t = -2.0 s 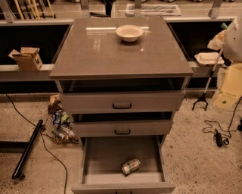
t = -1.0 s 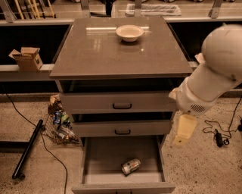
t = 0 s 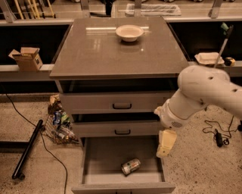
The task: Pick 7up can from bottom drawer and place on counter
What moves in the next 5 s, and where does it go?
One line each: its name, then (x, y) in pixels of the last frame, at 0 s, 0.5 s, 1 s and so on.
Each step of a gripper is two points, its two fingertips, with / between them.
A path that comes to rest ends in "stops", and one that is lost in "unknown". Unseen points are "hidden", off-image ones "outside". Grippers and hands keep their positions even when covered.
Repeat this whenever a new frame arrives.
robot gripper: (160, 156)/(155, 112) (155, 159)/(150, 118) (150, 162)/(145, 125) (145, 165)/(140, 131) (142, 167)/(136, 135) (139, 169)/(132, 139) (137, 170)/(130, 143) (135, 172)/(129, 145) (136, 174)/(127, 147) (137, 174)/(127, 149) (137, 176)/(127, 150)

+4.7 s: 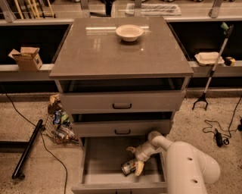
silver 7up can: (131, 166) (131, 166) (131, 166) (131, 166) (131, 165) (135, 162) (138, 156) (139, 155) (141, 147) (143, 139) (144, 137)
robot gripper: (137, 175)/(127, 149) (137, 177)/(128, 151) (136, 176)/(128, 154) (135, 173)/(128, 158) (134, 171)/(128, 159) (137, 168)/(133, 155) (140, 162)/(137, 149) (140, 160)/(137, 147) (143, 153)/(140, 139) (146, 146)/(142, 132) (146, 144)/(142, 130)

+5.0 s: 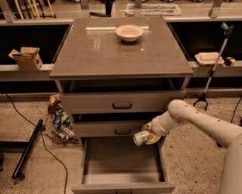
silver 7up can: (144, 137) (146, 131) (149, 121) (150, 114) (150, 110) (157, 99) (163, 85) (164, 81) (166, 70) (168, 61) (169, 55)
robot gripper: (146, 144)/(142, 130) (148, 137)/(144, 123) (152, 128)/(147, 113) (153, 121)/(148, 105) (154, 117)/(148, 100) (161, 107)/(155, 90) (169, 93)/(161, 74) (169, 89)/(162, 70) (170, 79)/(165, 59) (172, 70)/(167, 50) (174, 64)/(169, 44)

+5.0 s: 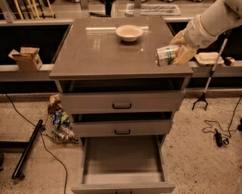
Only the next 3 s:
silver 7up can: (169, 55) (166, 49) (163, 43) (157, 43) (151, 45) (150, 46) (145, 48)
robot gripper: (174, 64)/(169, 44) (168, 58)/(167, 38) (163, 52)/(165, 33) (156, 51)/(159, 34) (150, 53)/(155, 37) (148, 54)/(153, 38) (147, 59)/(153, 35)

